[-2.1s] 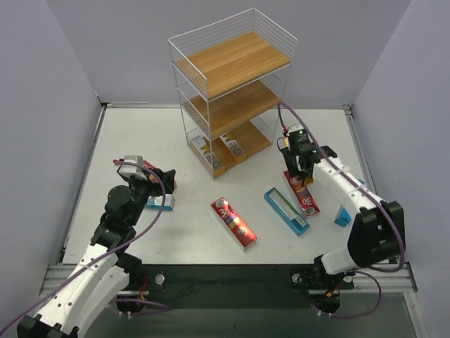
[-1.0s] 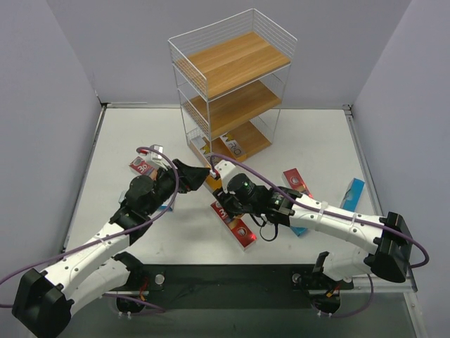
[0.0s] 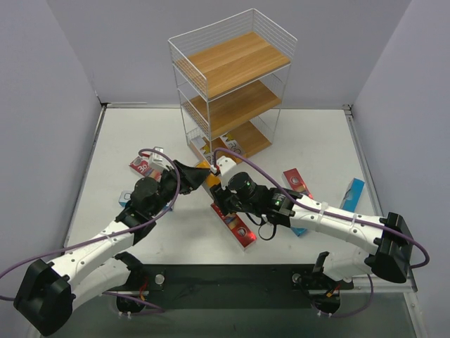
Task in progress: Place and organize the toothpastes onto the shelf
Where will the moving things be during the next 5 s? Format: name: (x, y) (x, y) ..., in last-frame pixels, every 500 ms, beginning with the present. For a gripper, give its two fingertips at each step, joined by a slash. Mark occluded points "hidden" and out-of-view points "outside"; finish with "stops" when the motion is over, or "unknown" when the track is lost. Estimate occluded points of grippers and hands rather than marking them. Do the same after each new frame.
orange and silver toothpaste box: (217, 188) (214, 189) (203, 174) (207, 170) (207, 166) (208, 166) (215, 175) (246, 179) (263, 159) (267, 151) (267, 152)
robot's left gripper: (202, 171)/(210, 168) (202, 173)/(208, 171) (189, 158)/(192, 156) (193, 154)/(194, 152) (194, 149)/(195, 148) (195, 148)/(195, 146) (182, 149)/(188, 151) (147, 158)/(170, 159) (139, 165)/(164, 167) stops
robot's right gripper: (215, 202)/(222, 196) (209, 204)/(223, 191) (217, 186)/(231, 178) (220, 180)/(227, 177) (220, 181)/(226, 180) (220, 180)/(222, 179) (229, 185)/(233, 183) (254, 189)/(262, 186) (268, 165)/(278, 162) (263, 153)/(272, 149) (260, 153)/(273, 148)

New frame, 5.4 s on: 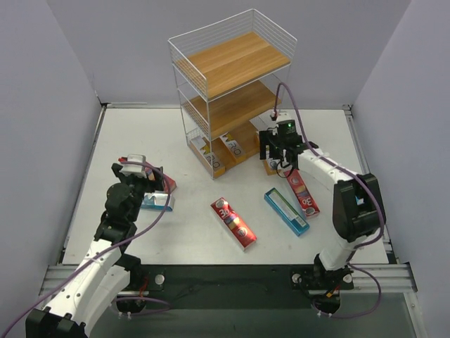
orange and silver toothpaste box: (266, 153) (267, 150) (265, 147) (263, 144) (257, 135) (255, 131) stops
robot's left gripper: (136, 164)/(162, 166) (136, 164)/(162, 166) (136, 164)/(162, 166) (136, 164)/(162, 166) (137, 164)/(162, 167) (137, 164)/(163, 167) (137, 164)/(163, 167) (137, 164)/(163, 167) (138, 165)/(163, 168) (139, 165)/(164, 168) (146, 167)/(171, 171)
robot's right gripper: (262, 152)/(278, 151) (268, 163)/(280, 174) (271, 164)/(278, 175) (267, 154)/(272, 162) (263, 143)/(267, 150) (259, 135)/(264, 143) (258, 134)/(263, 141) (260, 130)/(266, 139) (260, 136)/(271, 148) (253, 172)/(272, 175) (281, 199)/(303, 206)

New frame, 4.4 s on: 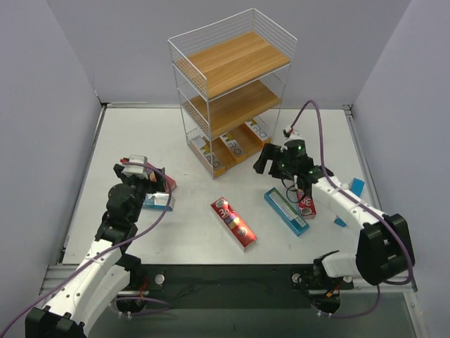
blue and silver toothpaste box: (287, 211) (287, 211) (286, 212) (278, 213) (273, 213) (257, 199) (238, 188) (224, 186) (222, 183) (216, 181) (204, 175)
robot's left gripper: (138, 165)/(164, 168) (146, 167)/(170, 171) (150, 167)/(174, 172) (158, 172)/(181, 176) (174, 171)/(196, 172) (189, 177)/(210, 173) (201, 178)/(220, 168) (204, 180)/(223, 168) (206, 180)/(220, 171) (201, 180)/(212, 172) (187, 166)/(194, 161)
robot's right gripper: (254, 166)/(273, 170) (279, 198)/(301, 204) (283, 215)/(304, 223) (266, 224)/(285, 226) (271, 234)/(285, 233) (264, 225)/(275, 222) (244, 212)/(255, 206) (235, 209)/(244, 201) (233, 207)/(241, 199) (226, 212)/(241, 196) (228, 187)/(249, 175)

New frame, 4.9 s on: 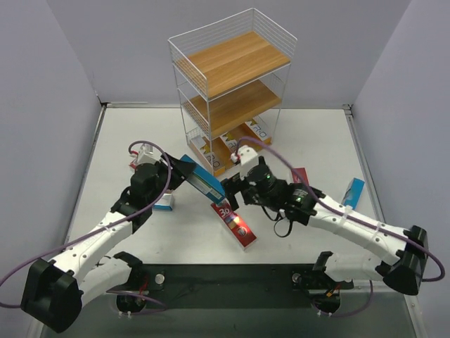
blue and silver toothpaste box: (203, 179) (207, 164) (210, 152) (209, 149) (212, 150) (225, 153) (240, 145) (238, 125) (220, 114) (207, 114) (205, 117)
robot's left gripper: (188, 170)/(195, 163) (193, 148)/(198, 147) (197, 133)/(199, 136) (197, 131)/(199, 133) (195, 131)/(200, 136) (163, 138)/(181, 140) (131, 157)/(157, 155) (128, 165)/(155, 164) (126, 163)/(153, 162) stops
robot's right gripper: (225, 196)/(247, 181) (232, 177)/(242, 176) (232, 165)/(231, 167) (228, 164)/(226, 167) (229, 164)/(228, 167) (242, 168)/(244, 166) (265, 162)/(273, 158) (250, 139)/(261, 134) (224, 126)/(235, 121) (216, 128)/(227, 124) (210, 128)/(225, 122)

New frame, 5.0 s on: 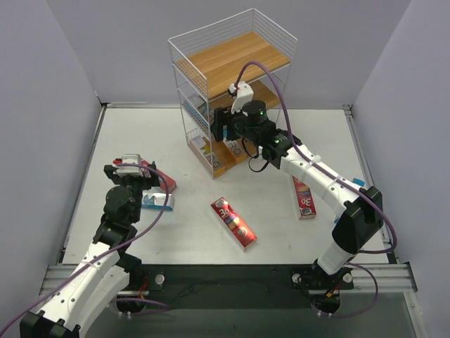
blue and silver toothpaste box: (147, 201) (147, 201) (147, 201) (147, 201) (147, 201) (147, 201) (147, 201) (146, 201) (149, 205) (163, 201) (194, 193)
robot's left gripper: (125, 162)/(153, 161) (125, 161)/(153, 161) (126, 161)/(154, 161) (126, 161)/(154, 161) (125, 173)/(151, 166) (120, 205)/(139, 187) (134, 210)/(148, 190) (138, 214)/(151, 195) (143, 220)/(151, 208) (155, 209)/(168, 201) (186, 191)/(199, 199)
robot's right gripper: (210, 128)/(225, 122) (212, 127)/(221, 124) (210, 127)/(221, 124) (210, 124)/(221, 122) (230, 137)/(252, 132) (257, 165)/(282, 162) (259, 175)/(283, 171) (258, 179)/(281, 173) (257, 179)/(279, 173) (251, 183)/(272, 178) (242, 195)/(258, 181)

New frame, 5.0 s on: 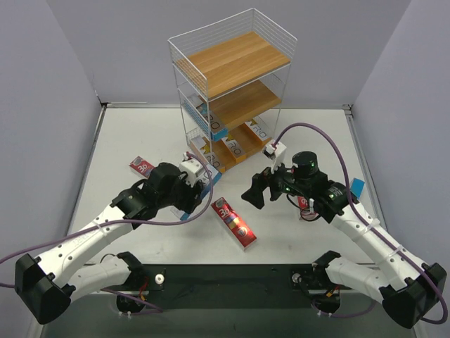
blue and silver toothpaste box: (197, 192) (217, 198) (224, 200) (225, 201) (226, 201) (238, 193) (261, 174) (260, 135) (250, 109) (241, 104) (234, 106)
robot's left gripper: (190, 192)/(202, 201) (212, 194)/(217, 209) (219, 196)/(222, 213) (221, 196)/(223, 212) (222, 192)/(223, 214) (211, 171)/(218, 198) (165, 147)/(188, 159) (148, 166)/(173, 170) (147, 162)/(172, 166) stops
robot's right gripper: (242, 196)/(257, 181) (243, 207)/(250, 181) (242, 214)/(243, 187) (241, 212)/(241, 193) (242, 207)/(242, 195) (251, 201)/(253, 189) (272, 184)/(279, 174) (270, 145)/(280, 137) (251, 117)/(261, 111) (239, 110)/(249, 105) (231, 111)/(241, 106)

